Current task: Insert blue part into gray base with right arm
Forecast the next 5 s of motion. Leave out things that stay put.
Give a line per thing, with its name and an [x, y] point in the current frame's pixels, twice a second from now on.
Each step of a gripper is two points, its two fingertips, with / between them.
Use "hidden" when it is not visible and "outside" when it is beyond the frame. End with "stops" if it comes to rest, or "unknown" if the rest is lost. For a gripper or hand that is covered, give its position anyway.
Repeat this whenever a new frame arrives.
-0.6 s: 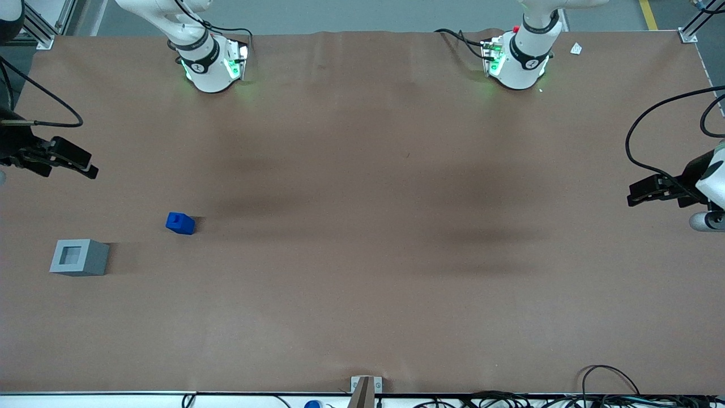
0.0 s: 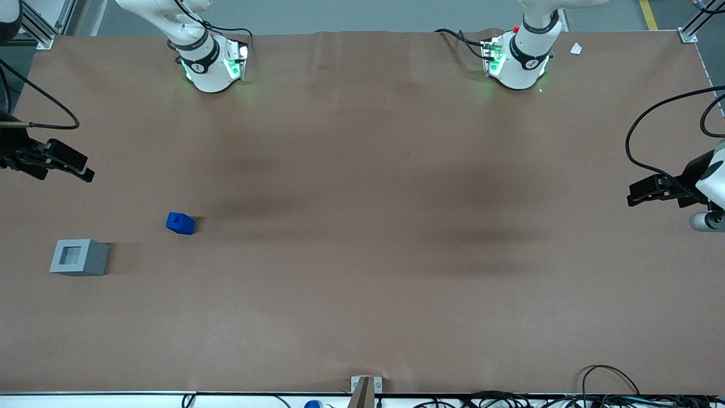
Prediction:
blue block part: [180, 223] [180, 223] [180, 223] [180, 223] [180, 223] [180, 223] [180, 223] [158, 222] [122, 226] [84, 231] [66, 238]
gripper: [48, 176]/[90, 177] [73, 189]/[111, 192] [121, 209]/[155, 211] [154, 216]/[182, 217] [164, 222]/[189, 222] [166, 221]/[187, 221] [170, 221]/[186, 221] [159, 219]/[174, 219] [107, 225]/[125, 226] [69, 228]/[88, 228] [51, 237]/[69, 237]

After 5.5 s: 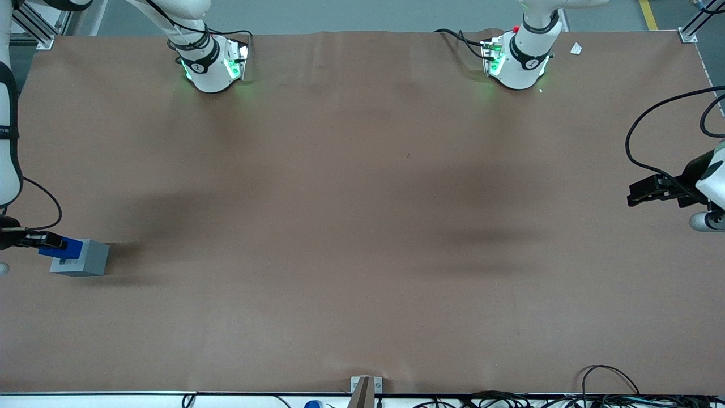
gripper: [49, 246]/[67, 246] [48, 250]/[65, 250] [48, 251]/[65, 251] [46, 251]/[63, 251] [49, 252]/[67, 252] [52, 252]/[69, 252] [44, 252]/[74, 252] [29, 251]/[63, 250] [33, 232]/[72, 232] [58, 205]/[96, 207] [64, 163]/[104, 166]

